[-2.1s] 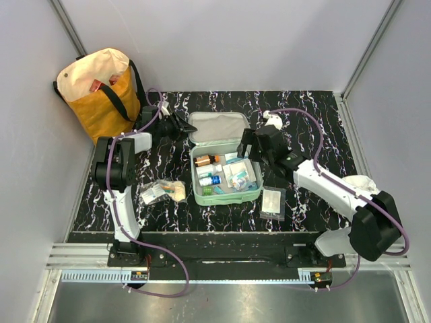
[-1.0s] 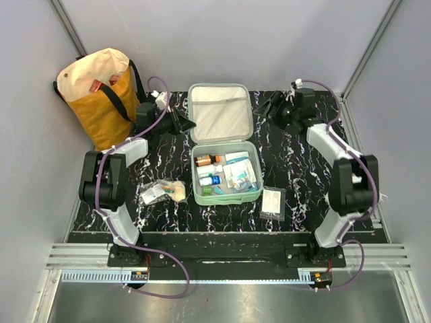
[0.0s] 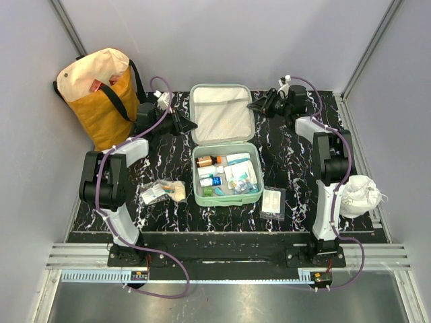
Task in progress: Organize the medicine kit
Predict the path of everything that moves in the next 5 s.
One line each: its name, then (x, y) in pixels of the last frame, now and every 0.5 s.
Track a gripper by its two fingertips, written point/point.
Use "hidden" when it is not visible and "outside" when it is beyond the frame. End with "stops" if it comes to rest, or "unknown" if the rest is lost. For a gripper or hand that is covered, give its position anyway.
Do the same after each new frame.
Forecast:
robot's left gripper: (196, 125)/(197, 125) (192, 125)/(200, 125) (180, 115)/(192, 113) (171, 114)/(186, 110) (168, 105)/(183, 102) (178, 92)/(190, 95) (186, 98)/(191, 99) (189, 101)/(190, 102) (194, 106)/(195, 107) (194, 109)/(195, 110) (194, 110)/(195, 111)
robot's right gripper: (248, 107)/(249, 109) (247, 106)/(247, 106) (248, 104)/(248, 104) (248, 104)/(248, 104) (250, 107)/(250, 107) (249, 110)/(249, 110) (248, 111)/(248, 111) (252, 107)/(258, 104) (253, 99)/(263, 95) (250, 108)/(260, 100) (246, 102)/(254, 94)

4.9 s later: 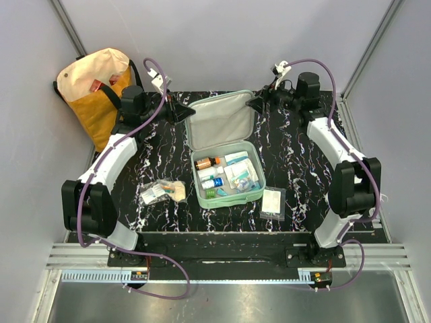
mint green medicine case: (224, 149) (224, 149) (225, 152) (225, 155) stops
robot's left gripper: (194, 110)/(195, 111) (194, 110)/(195, 111) (181, 112)/(197, 119) (180, 108)/(195, 126) (179, 117)/(194, 127) (192, 120)/(209, 137) (187, 121)/(202, 135) (181, 106)/(200, 124) (191, 106)/(206, 121) (198, 113)/(204, 119) (200, 115)/(206, 122)
robot's right gripper: (246, 103)/(255, 94) (248, 94)/(248, 93) (252, 101)/(252, 101) (254, 109)/(254, 109) (255, 112)/(255, 112) (255, 114)/(255, 114) (257, 120)/(257, 120) (258, 119)/(258, 119) stops

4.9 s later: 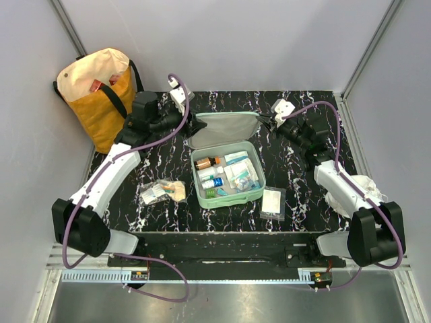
clear bag with beige contents: (172, 190) (172, 190) (172, 190) (172, 190) (172, 190) (172, 190) hidden hidden hidden hidden (204, 166)
robot's left gripper: (199, 114)/(207, 123) (203, 117)/(205, 119) (203, 118)/(205, 120) (203, 119)/(205, 121) (201, 115)/(203, 117) stops
robot's right gripper: (257, 116)/(257, 116) (255, 119)/(261, 113) (274, 115)/(297, 114) (276, 161)/(293, 167) (207, 193)/(221, 181) (172, 194)/(182, 180) (166, 197)/(175, 184) (165, 197)/(173, 186) (171, 197)/(177, 189) (174, 190)/(174, 190) (182, 181)/(182, 181)

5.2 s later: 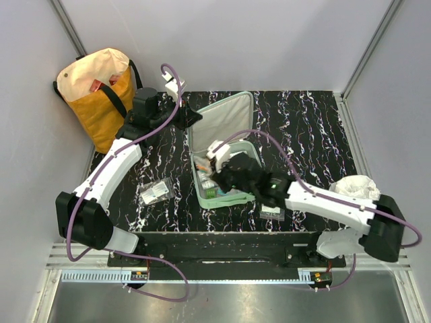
clear bag with beige contents: (204, 166) (225, 131) (237, 110) (234, 111) (230, 113) (225, 117) (219, 122) (214, 126) (213, 129) (213, 132) (215, 133)
robot's right gripper: (211, 176)/(211, 176) (231, 129)/(231, 129) (237, 111)/(237, 111) (233, 113)/(233, 113) (225, 115)/(225, 115) (220, 111)/(226, 119) (230, 106)/(230, 106) (217, 109)/(217, 109) (216, 120)/(216, 120) (220, 124)/(220, 124) (221, 128)/(221, 128)

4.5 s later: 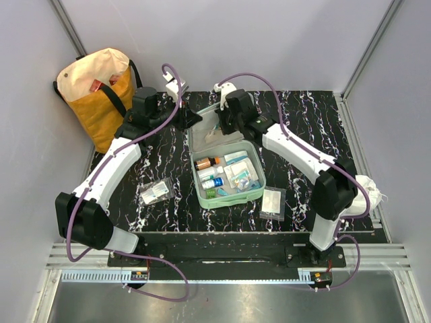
clear packet of small white sachets: (156, 192) (156, 192) (156, 192) (156, 192) (156, 192) (156, 192) (156, 192) (159, 193) (158, 192) (162, 192) (167, 192)
robot's right gripper: (220, 125)/(220, 125) (221, 127)/(221, 127) (220, 129)/(224, 126) (196, 184)/(202, 174) (183, 203)/(183, 187) (163, 207)/(159, 189) (156, 212)/(150, 196) (160, 211)/(155, 195) (155, 200)/(150, 182) (160, 199)/(157, 184) (166, 198)/(166, 183)

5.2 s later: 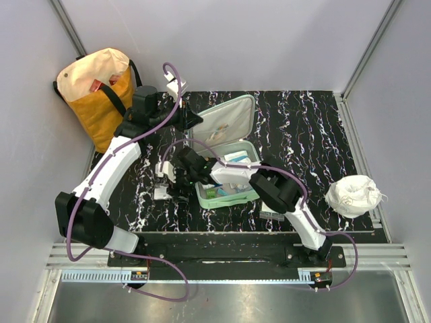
clear packet of small white sachets: (169, 192) (168, 196) (168, 196) (168, 196) (167, 195) (170, 198) (179, 194) (194, 181) (204, 162) (212, 141) (220, 121)
robot's right gripper: (174, 202)/(174, 187) (169, 201)/(171, 184) (171, 196)/(174, 182) (169, 202)/(173, 187) (169, 201)/(171, 193) (171, 200)/(172, 196) (175, 200)/(175, 200) (196, 185)/(196, 185) (237, 137)/(237, 137) (233, 112)/(233, 112) (227, 115)/(227, 115)

